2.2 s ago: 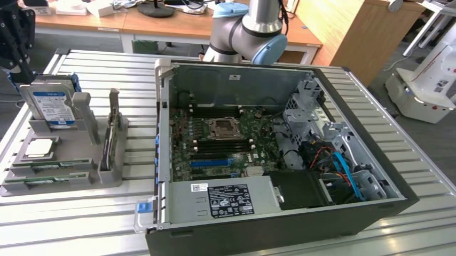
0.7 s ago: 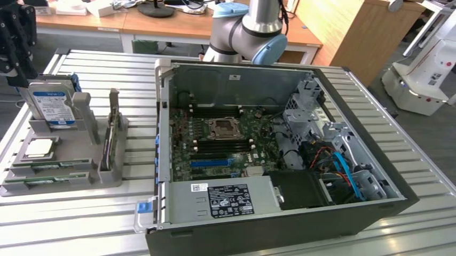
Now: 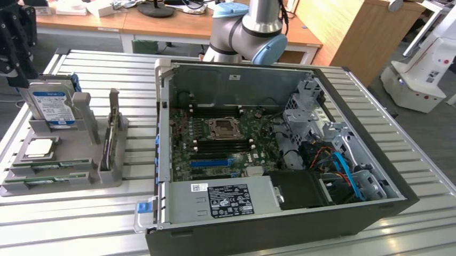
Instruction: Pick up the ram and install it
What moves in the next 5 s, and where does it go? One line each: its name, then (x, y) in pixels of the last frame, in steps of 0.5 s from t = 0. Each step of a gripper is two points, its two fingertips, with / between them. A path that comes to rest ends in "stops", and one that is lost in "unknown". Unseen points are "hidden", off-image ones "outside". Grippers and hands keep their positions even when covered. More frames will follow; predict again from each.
black robot gripper: (19, 87)/(21, 85) (22, 91)/(24, 89) (24, 95)/(26, 92) (25, 98)/(27, 95) (26, 99)/(28, 96) (26, 100)/(28, 97) (23, 104)/(26, 101) (22, 106)/(24, 104) stops

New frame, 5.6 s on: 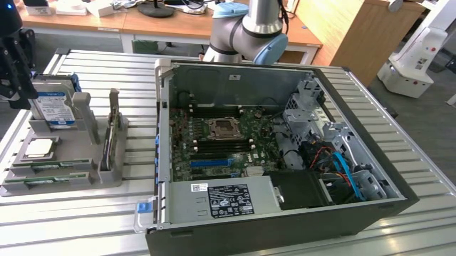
black robot gripper: (20, 109)/(22, 106) (21, 111)/(24, 108) (23, 114)/(25, 111) (24, 116)/(27, 113) (26, 118)/(28, 115) (27, 120)/(29, 117) (28, 121)/(30, 118) (29, 122)/(31, 120) (30, 124)/(32, 121) (31, 126)/(33, 123) (33, 129)/(35, 126)

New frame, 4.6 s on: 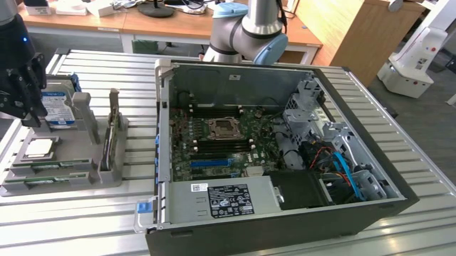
black robot gripper: (31, 127)/(33, 124) (33, 130)/(35, 127) (35, 131)/(36, 129) (36, 133)/(37, 130) (37, 134)/(38, 131) (38, 136)/(39, 133) (39, 138)/(40, 135) (40, 139)/(41, 137) (41, 141)/(42, 138) (42, 143)/(44, 140) (43, 145)/(45, 142)

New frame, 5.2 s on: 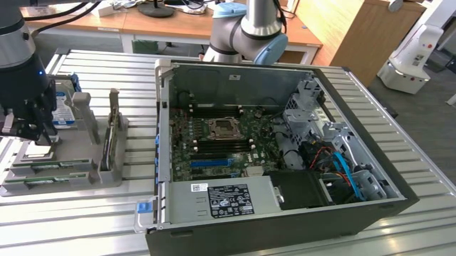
black robot gripper: (43, 146)/(45, 143) (44, 147)/(45, 144) (45, 148)/(46, 146) (46, 150)/(47, 147) (47, 152)/(48, 149) (47, 153)/(49, 150) (48, 154)/(49, 151) (49, 155)/(50, 152) (49, 156)/(51, 153) stops

